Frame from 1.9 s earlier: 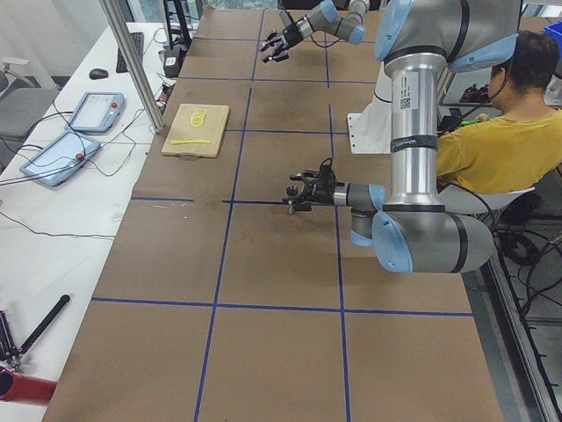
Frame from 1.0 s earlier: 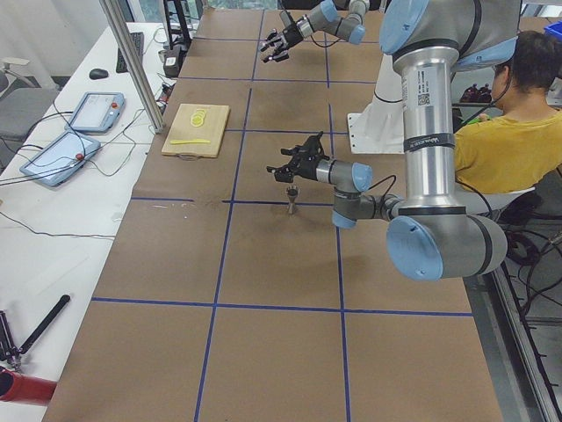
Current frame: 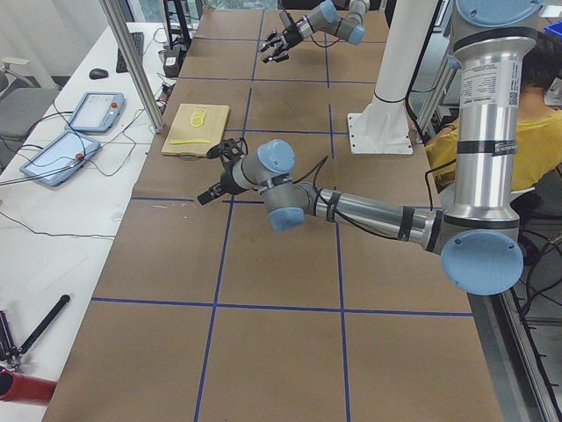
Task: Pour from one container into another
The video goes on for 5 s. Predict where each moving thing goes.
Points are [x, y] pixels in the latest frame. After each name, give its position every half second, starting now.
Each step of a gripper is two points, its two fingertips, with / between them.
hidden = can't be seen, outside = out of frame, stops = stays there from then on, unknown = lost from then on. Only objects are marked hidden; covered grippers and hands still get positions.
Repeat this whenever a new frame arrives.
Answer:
small clear glass cup: [267, 49] [267, 49] [267, 49] [267, 49] [268, 48] [274, 50] [281, 51] [286, 56] [290, 62] [290, 67] [290, 69]
robot's left gripper: [202, 199]/[224, 187] [162, 243]/[187, 227] [199, 306]/[214, 276] [246, 311]/[248, 279] [256, 310]/[258, 278] [250, 318]/[255, 286] stops
robot's right gripper: [261, 62]/[258, 53] [261, 62]/[258, 53] [262, 62]/[258, 53] [262, 61]/[258, 53] [262, 60]/[258, 51] [267, 54]/[263, 46] [273, 57]/[272, 51] [283, 66]/[282, 59] [284, 70]/[283, 64] [283, 74]/[283, 68] [283, 77]/[284, 71]

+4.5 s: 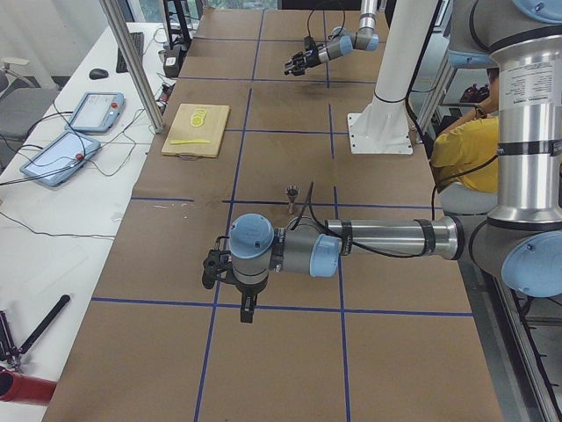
robot's right gripper: [283, 74]/[283, 67] [283, 77]/[284, 70] [283, 79]/[283, 73] [283, 80]/[284, 74] [283, 80]/[283, 74] [284, 82]/[284, 73] [285, 82]/[285, 72] [284, 80]/[285, 69] [283, 75]/[283, 64] [278, 65]/[278, 54] [270, 58]/[268, 46]

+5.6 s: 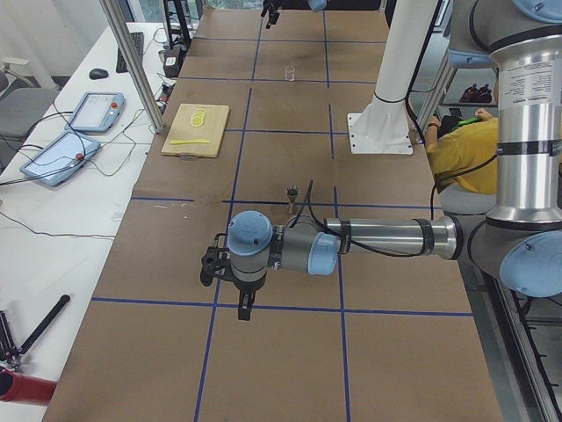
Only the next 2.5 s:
robot's right gripper: [266, 31]/[262, 19] [276, 7]/outside [296, 8]/[294, 0] [302, 10]/[301, 3] stops

